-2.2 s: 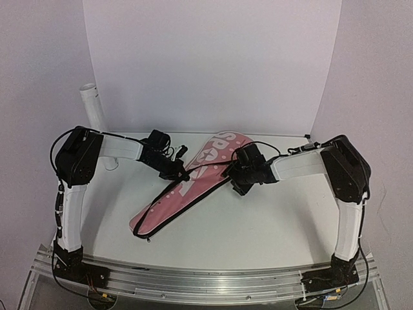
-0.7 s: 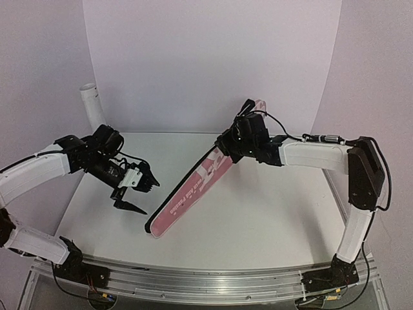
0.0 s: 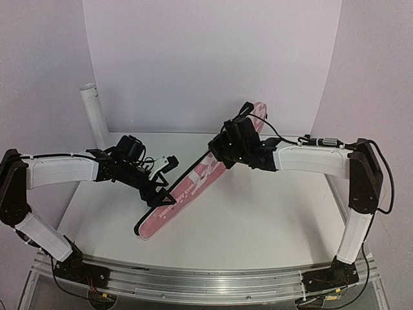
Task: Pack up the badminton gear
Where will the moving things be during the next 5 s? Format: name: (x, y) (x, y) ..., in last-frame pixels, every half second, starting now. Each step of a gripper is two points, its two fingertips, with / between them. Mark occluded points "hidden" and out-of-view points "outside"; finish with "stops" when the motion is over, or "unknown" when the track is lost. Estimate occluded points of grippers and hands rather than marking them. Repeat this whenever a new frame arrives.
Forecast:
pink badminton racket bag: (208, 169) (208, 174) (211, 178) (210, 181) (217, 181) (235, 179) (243, 180) (244, 182) (245, 182) (249, 183) (250, 183)
robot's left gripper: (167, 185)/(175, 202) (171, 195)/(172, 196) (172, 196)/(172, 197) (172, 197)/(172, 198) (167, 182)/(172, 197) (141, 170)/(146, 181) (133, 186)/(137, 196) (145, 186)/(146, 192) (145, 188)/(146, 189) (138, 190)/(138, 191) (149, 178)/(148, 187)
robot's right gripper: (211, 147)/(211, 148) (213, 157)/(215, 159) (204, 158)/(210, 134) (207, 197)/(201, 176) (204, 184)/(204, 183) (222, 174)/(222, 173) (225, 180)/(225, 179) (225, 180)/(225, 179) (226, 181)/(226, 180) (233, 182)/(233, 181) (234, 183)/(233, 182)

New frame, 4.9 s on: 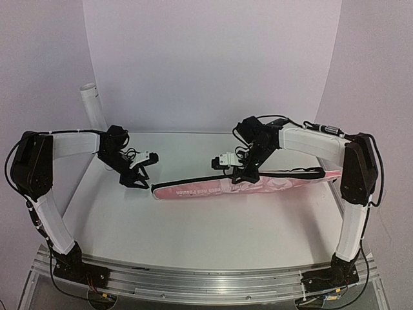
robot's left gripper: (147, 179)/(148, 187) (154, 180)/(152, 187) (153, 184)/(152, 186) (154, 184)/(152, 189) (153, 188)/(152, 189) (150, 190)/(149, 192) (141, 191)/(141, 192) (151, 190)/(150, 195) (145, 182)/(145, 186) (146, 200)/(147, 196) (151, 197)/(152, 193)

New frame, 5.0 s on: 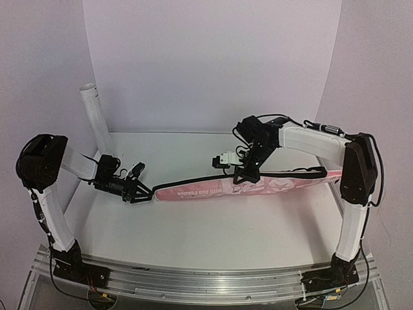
pink badminton racket bag: (250, 183) (251, 183) (252, 184) (250, 184) (245, 185) (238, 197) (239, 196) (241, 196) (239, 196) (214, 195) (209, 194)
robot's left gripper: (151, 197)/(152, 193) (154, 194)/(154, 192) (154, 193)/(154, 193) (149, 198)/(149, 198) (143, 198)/(143, 198) (129, 212)/(129, 215) (135, 193)/(134, 202) (159, 182)/(161, 191) (172, 212)/(170, 223) (177, 231)/(173, 244) (168, 173)/(175, 193)
robot's right gripper: (236, 182)/(236, 181) (236, 183)/(236, 182) (236, 182)/(236, 182) (236, 182)/(236, 181) (230, 186)/(230, 185) (224, 207)/(222, 203) (223, 214)/(223, 190) (283, 207)/(304, 207) (261, 176)/(278, 178) (222, 156)/(237, 159) (219, 135)/(240, 137)

